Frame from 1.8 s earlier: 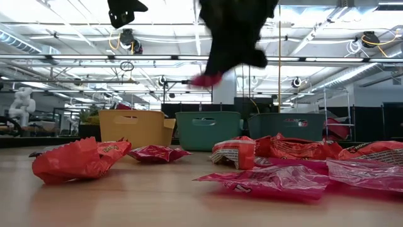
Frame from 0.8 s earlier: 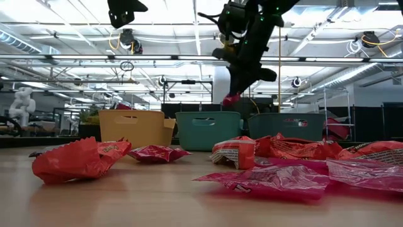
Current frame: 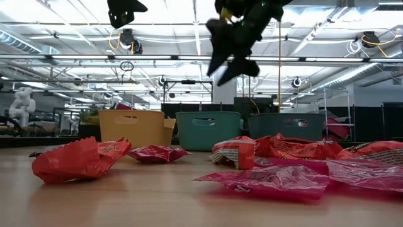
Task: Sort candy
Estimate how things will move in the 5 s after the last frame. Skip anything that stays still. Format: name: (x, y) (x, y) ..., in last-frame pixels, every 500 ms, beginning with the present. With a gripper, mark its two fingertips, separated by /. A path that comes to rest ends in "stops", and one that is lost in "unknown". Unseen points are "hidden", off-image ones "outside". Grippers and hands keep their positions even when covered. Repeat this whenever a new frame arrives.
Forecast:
robot's right gripper: (208, 75)/(218, 85) (199, 77)/(204, 84) (199, 104)/(202, 109) (205, 115)/(205, 115) (193, 88)/(194, 89) (192, 91)/(195, 95) (196, 114)/(198, 114) (206, 126)/(206, 126) (215, 130)/(215, 130) (218, 128)/(218, 128) (220, 126)/(220, 126)

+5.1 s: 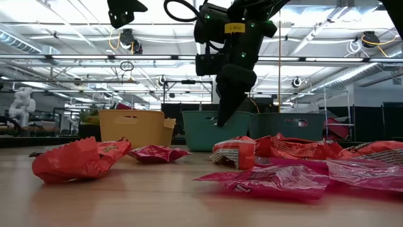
small pink candy packet: (158, 154) (158, 154) (158, 154) (158, 154) (158, 154) (180, 120) (200, 101) (218, 88) (218, 107) (218, 122) (218, 122)
robot's left gripper: (146, 11)/outside (147, 11)/outside (148, 14)/outside (147, 15)/outside (147, 15)/outside (147, 14)/outside (148, 14)/outside (148, 14)/outside (148, 14)/outside (149, 17)/(147, 1) (150, 19)/outside
robot's right gripper: (220, 125)/(220, 125) (214, 89)/(215, 92) (165, 51)/(171, 65) (145, 91)/(156, 103) (152, 160)/(162, 159) (179, 143)/(179, 143) (199, 51)/(199, 52) (216, 87)/(217, 88) (213, 86)/(221, 90) (228, 62)/(238, 69) (250, 35)/(260, 44)

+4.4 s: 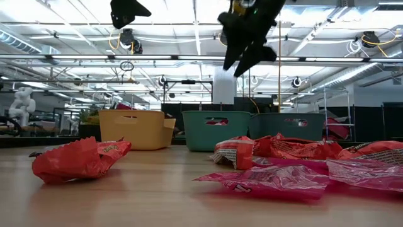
orange Reese's packet: (320, 149) (320, 149) (320, 149) (320, 149) (321, 150) (316, 105) (300, 86) (288, 90) (287, 106) hidden hidden
robot's left gripper: (150, 16)/outside (149, 18)/outside (150, 21)/outside (148, 24)/outside (147, 24)/outside (140, 27)/(136, 0) (137, 32)/(144, 8) (128, 18)/outside (137, 5)/outside outside outside
robot's right gripper: (225, 71)/(234, 77) (245, 37)/(255, 45) (267, 29)/(283, 42) (306, 95)/(330, 97) (300, 167)/(321, 164) (306, 119)/(308, 119) (287, 70)/(288, 70) (283, 98)/(285, 98) (281, 110)/(284, 111) (281, 89)/(290, 94) (293, 43)/(301, 57)

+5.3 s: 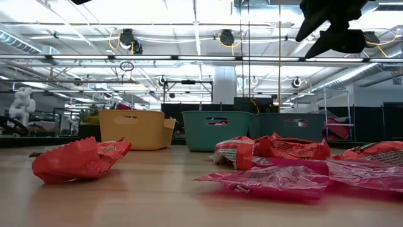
large pink candy pouch: (269, 182) (269, 182) (269, 182) (269, 182) (262, 181) (243, 178) (224, 175) (232, 75) (218, 22) (162, 76) (147, 98)
orange Reese's packet: (234, 153) (234, 153) (234, 153) (234, 153) (231, 153) (225, 153) (219, 153) stops
robot's left gripper: outside (137, 12)/outside (152, 6)/outside (237, 19)/outside (314, 120)/outside (241, 190)/(304, 218) (227, 201)/(246, 215) (296, 29)/(297, 28) (233, 10)/(233, 10) (176, 73)/(177, 73) (157, 95)/(158, 95)
robot's right gripper: (297, 42)/(306, 58) (316, 43)/(323, 60) (362, 47)/(365, 65) outside outside outside outside outside outside outside/(401, 42) (391, 25)/(383, 51)

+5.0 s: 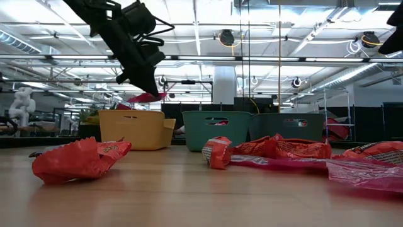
large pink candy pouch: (318, 166) (318, 166) (318, 166) (318, 166) (318, 166) (318, 166) (318, 166) (318, 166) (340, 166) (356, 168) (356, 168)
large pink candy pouch: (370, 175) (370, 175) (370, 175) (370, 175) (370, 175) (370, 175) (370, 175) (370, 175) (370, 180) (372, 189) (372, 189)
robot's left gripper: (157, 95)/(158, 95) (156, 96)/(157, 96) (151, 99)/(159, 96) (155, 97)/(163, 93) (171, 59)/(181, 52) (201, 19)/(214, 1) (258, 44)/(284, 24) (299, 137)/(329, 133) (308, 181)/(320, 183) (330, 60)/(331, 60) outside
robot's right gripper: (391, 25)/(383, 51) (371, 29)/(371, 54) (371, 29)/(371, 54) (372, 29)/(370, 54) (377, 34)/(373, 57) outside outside outside outside outside outside

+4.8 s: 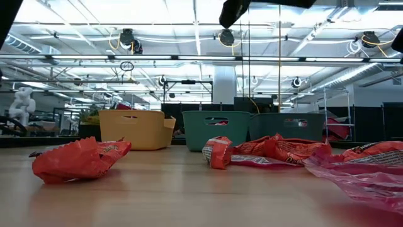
large pink candy pouch: (356, 168) (356, 168) (356, 168) (335, 156) (283, 133) (184, 93) hidden hidden hidden hidden hidden
robot's left gripper: outside (313, 33)/(336, 8) (378, 126)/outside (353, 191)/(392, 207) (307, 58)/(308, 57) (196, 67)/(196, 66) (136, 109)/(137, 109) (144, 106)/(152, 102) (161, 82)/(168, 75) outside outside
robot's right gripper: outside outside outside outside outside (393, 32)/(381, 56) (381, 30)/(374, 54) (379, 30)/(373, 54) (385, 1)/(368, 32) (388, 1)/(368, 31) outside/(380, 32)

